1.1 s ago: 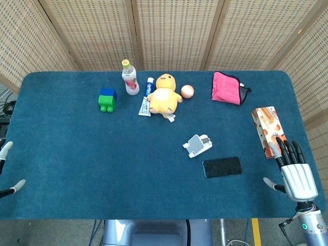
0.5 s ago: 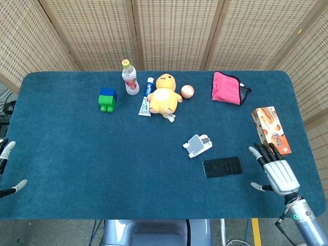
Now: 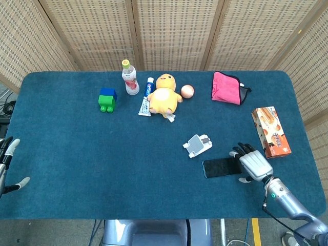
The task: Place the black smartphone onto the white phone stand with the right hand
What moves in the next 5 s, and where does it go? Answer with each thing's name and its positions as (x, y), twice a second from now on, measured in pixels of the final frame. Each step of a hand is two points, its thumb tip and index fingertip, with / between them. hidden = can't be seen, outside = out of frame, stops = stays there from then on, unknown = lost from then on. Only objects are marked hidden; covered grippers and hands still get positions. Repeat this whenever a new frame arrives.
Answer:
black smartphone: (222, 167) (222, 167) (222, 167) (222, 167) (220, 169) (220, 170) (211, 158) (202, 144) (203, 139) (208, 140) (207, 144)
right hand: (239, 179)/(230, 153) (234, 178)/(224, 155) (233, 179)/(223, 157) (232, 178)/(223, 156) (229, 179)/(222, 157) (230, 180)/(222, 158) (223, 166)/(211, 145) (213, 153)/(199, 134) (209, 150)/(194, 133) (213, 150)/(196, 135) (216, 152)/(195, 136)

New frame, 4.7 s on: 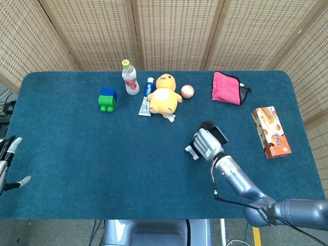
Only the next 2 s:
right hand: (215, 151)/(195, 136) (217, 153)/(194, 136) (218, 150)/(193, 135) (217, 149)/(190, 131) (221, 148)/(192, 124)

